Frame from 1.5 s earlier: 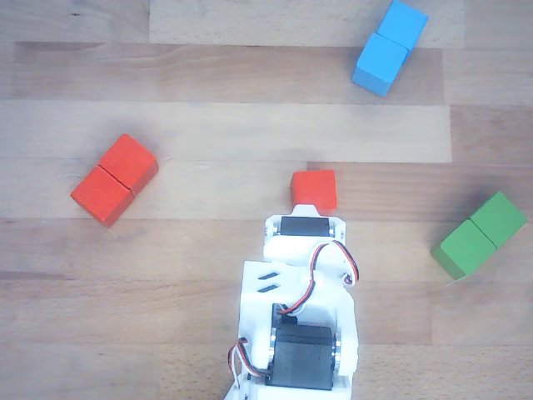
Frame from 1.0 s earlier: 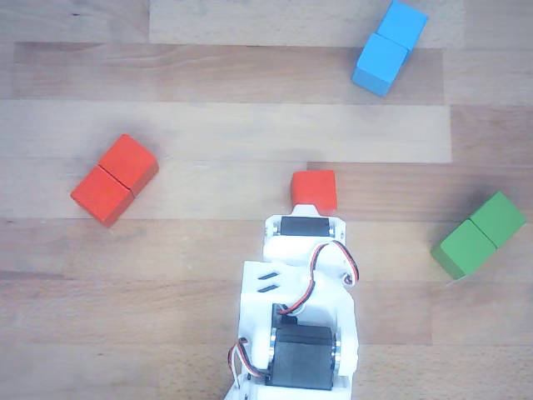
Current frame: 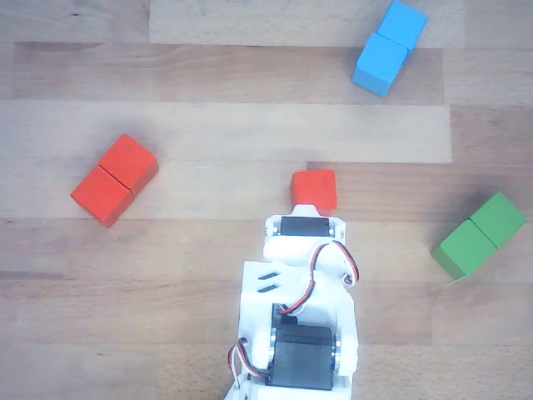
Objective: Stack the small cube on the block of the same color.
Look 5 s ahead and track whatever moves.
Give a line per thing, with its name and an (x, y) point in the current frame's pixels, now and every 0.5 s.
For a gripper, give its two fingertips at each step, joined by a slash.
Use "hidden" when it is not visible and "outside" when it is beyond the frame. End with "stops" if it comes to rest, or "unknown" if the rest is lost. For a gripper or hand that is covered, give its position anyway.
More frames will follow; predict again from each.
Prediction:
white robot gripper: (305, 208)/(304, 218) (305, 208)/(304, 218) (305, 208)/(304, 218) (306, 204)/(305, 214) (313, 155)/(312, 166) (315, 148)/(314, 159) (316, 154)/(315, 165) (316, 160)/(316, 172) (328, 190)/(327, 202) (324, 200)/(322, 216) (325, 188)/(321, 215)

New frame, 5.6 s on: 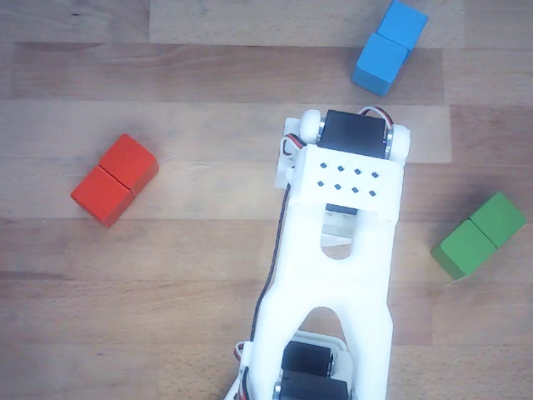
white robot gripper: (338, 168)/(331, 212) (339, 164)/(331, 211) (337, 163)/(330, 210) (332, 163)/(326, 209) (322, 165)/(318, 208) (319, 178)/(315, 209) (319, 182)/(315, 213) (325, 133)/(323, 167) (207, 17)/(219, 52) (102, 107)/(122, 135) (103, 124)/(122, 152)

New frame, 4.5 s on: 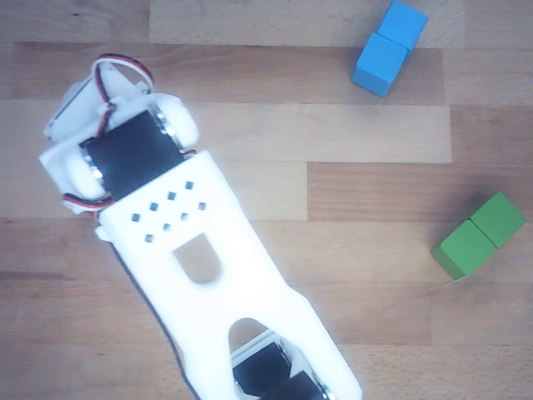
white robot gripper: (102, 107)/(122, 135) (103, 124)/(122, 152) (104, 136)/(123, 164) (105, 142)/(125, 169) (100, 138)/(127, 168) (92, 129)/(127, 168) (91, 127)/(127, 168) (130, 116)/(159, 159) (194, 97)/(214, 145) (252, 99)/(262, 148) (300, 133)/(302, 177)

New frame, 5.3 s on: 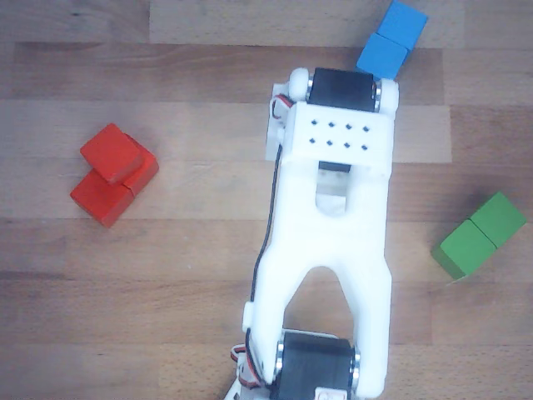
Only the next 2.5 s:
white robot gripper: (329, 154)/(326, 195) (323, 175)/(320, 205) (317, 196)/(315, 214) (314, 208)/(312, 220) stops

